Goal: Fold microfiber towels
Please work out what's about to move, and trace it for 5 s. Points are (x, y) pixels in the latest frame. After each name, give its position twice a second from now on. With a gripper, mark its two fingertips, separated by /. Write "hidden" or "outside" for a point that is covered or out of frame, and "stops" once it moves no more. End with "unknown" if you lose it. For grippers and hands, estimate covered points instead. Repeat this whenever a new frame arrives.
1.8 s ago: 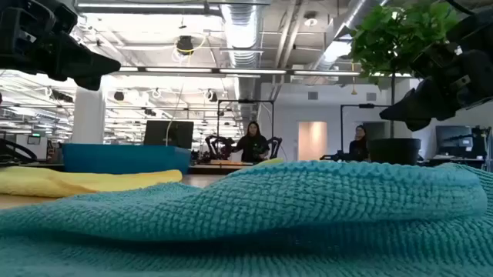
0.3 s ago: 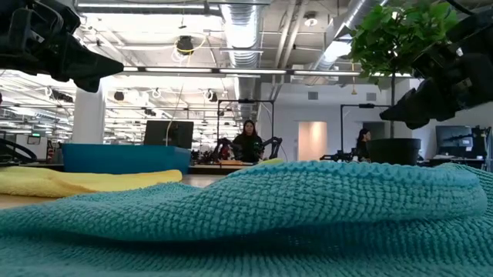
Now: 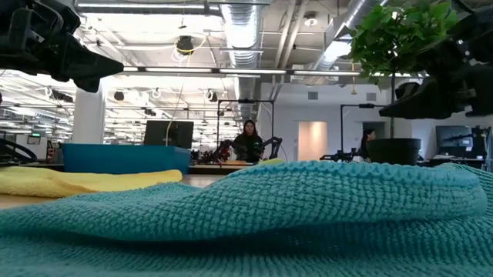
green microfiber towel: (368, 172) (368, 172) (368, 172) (368, 172) (368, 172) (368, 172) (368, 172) (377, 167) (383, 159) (385, 153) (385, 151)
robot's left gripper: (123, 69)/(123, 69) (123, 69)/(123, 69) (123, 69)/(123, 69) (123, 69)/(123, 69) (123, 69)/(123, 69) (123, 69)/(123, 69) (123, 69)/(123, 69) (123, 69)/(123, 69) (123, 67)/(123, 67) (133, 54)/(133, 54) (173, 53)/(173, 53)
robot's right gripper: (381, 112)/(378, 113) (379, 25)/(376, 28) (399, 58)/(398, 59) (405, 94)/(395, 100) (403, 148)/(384, 150) (401, 180)/(386, 179) (406, 179)/(395, 180) (401, 160)/(400, 160) (367, 121)/(367, 122) (382, 108)/(381, 108) (380, 105)/(379, 105)

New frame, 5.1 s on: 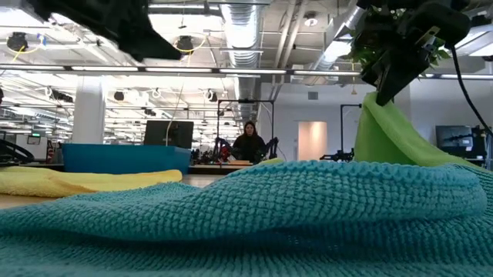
green microfiber towel: (385, 151) (385, 151) (385, 151) (385, 151) (385, 151) (382, 151) (379, 151) (349, 150) (311, 131) (299, 112) (299, 115)
robot's left gripper: (185, 59)/(185, 59) (224, 111)/(223, 111) (253, 145)/(253, 144) (263, 164)/(263, 164) (267, 171)/(268, 172) (267, 178)/(268, 179) (264, 171)/(264, 171) (260, 114)/(260, 114) (246, 64)/(246, 64) (231, 34)/(231, 34) (212, 59)/(212, 59)
robot's right gripper: (380, 105)/(379, 105) (380, 105)/(380, 105) (381, 105)/(381, 105) (381, 105)/(381, 106) (383, 106)/(382, 106) (385, 107)/(384, 107) (384, 109)/(384, 109) (397, 118)/(396, 118) (368, 84)/(368, 84) (358, 56)/(358, 55) (370, 53)/(370, 53)

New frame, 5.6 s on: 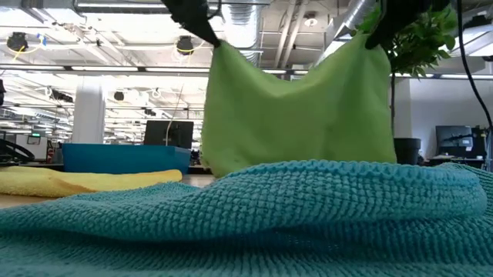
green microfiber towel: (298, 119) (291, 101) (290, 125) (293, 132) (300, 146) (297, 154) (297, 160) (298, 165) (294, 171) stops
robot's left gripper: (219, 45)/(219, 45) (222, 38)/(222, 38) (192, 77)/(192, 77) (160, 104)/(160, 104) (129, 135)/(129, 135) (166, 134)/(166, 134) (186, 143)/(186, 143) (195, 159)/(195, 159) (198, 157)/(199, 159) (193, 154)/(194, 158) (198, 151)/(191, 155)
robot's right gripper: (365, 50)/(365, 49) (346, 33)/(346, 33) (366, 77)/(366, 77) (411, 91)/(411, 92) (431, 117)/(431, 118) (403, 136)/(403, 136) (386, 139)/(386, 139) (383, 144)/(384, 144) (384, 162)/(385, 159) (372, 144)/(376, 140) (361, 125)/(363, 124)

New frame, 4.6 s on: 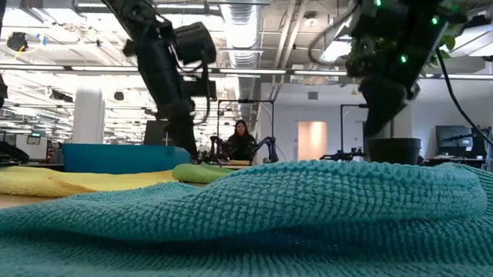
green microfiber towel: (293, 174) (293, 174) (293, 174) (293, 173) (294, 171) (290, 165) (287, 160) (287, 159) (285, 153) (293, 153) (326, 158)
robot's left gripper: (194, 150)/(193, 153) (200, 149)/(193, 154) (205, 173)/(198, 180) (195, 176)/(195, 177) (218, 160)/(218, 160) (251, 138)/(251, 138) (271, 120)/(271, 120) (269, 118)/(269, 118) (283, 102)/(283, 102) (298, 108)/(298, 108) (341, 120)/(341, 120)
robot's right gripper: (365, 135)/(370, 133) (362, 124)/(364, 124) (364, 123)/(366, 124) (364, 123)/(366, 123) (361, 135)/(363, 136) (375, 174)/(377, 172) (373, 190)/(375, 188) (370, 188)/(372, 187) (361, 184)/(362, 183) (355, 132)/(355, 133) (379, 107)/(377, 110)

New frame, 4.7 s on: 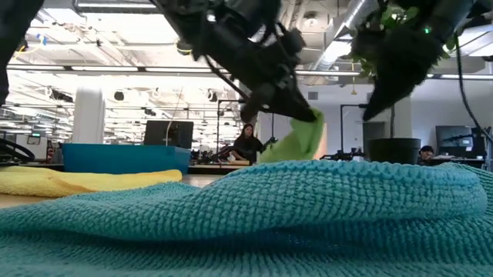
green microfiber towel: (303, 155) (340, 160) (343, 163) (346, 165) (351, 167) (354, 168) (354, 168) (354, 167) (355, 165) (356, 163) (362, 164)
robot's left gripper: (315, 117)/(315, 117) (356, 126)/(356, 126) (358, 144)/(358, 144) (362, 138)/(360, 146) (347, 129)/(345, 136) (284, 109)/(280, 107) (229, 85)/(228, 83) (201, 91)/(200, 91) stops
robot's right gripper: (362, 117)/(362, 119) (391, 108)/(388, 111) (399, 113)/(397, 115) (400, 114)/(397, 116) (400, 113)/(397, 116) (394, 125)/(388, 127) (379, 154)/(374, 152) (370, 162)/(367, 159) (370, 173)/(370, 172) (373, 150)/(373, 150) (389, 153)/(391, 153)

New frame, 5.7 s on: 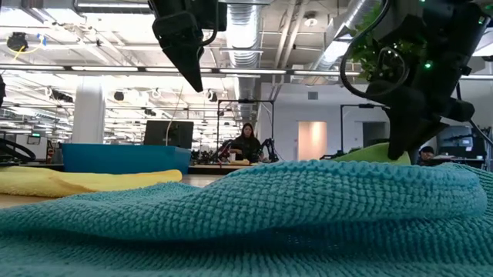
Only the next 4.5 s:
green microfiber towel: (369, 165) (373, 166) (373, 166) (373, 167) (373, 168) (373, 167) (378, 164) (387, 164) (387, 164) (391, 161)
robot's right gripper: (391, 157)/(401, 157) (363, 122)/(374, 127) (339, 149)/(342, 148) (343, 171)/(342, 164) (355, 175)/(354, 167) (358, 171)/(358, 171) (378, 159)/(379, 159) (391, 165)/(394, 165) (384, 164)/(398, 161) (387, 161)/(401, 159)

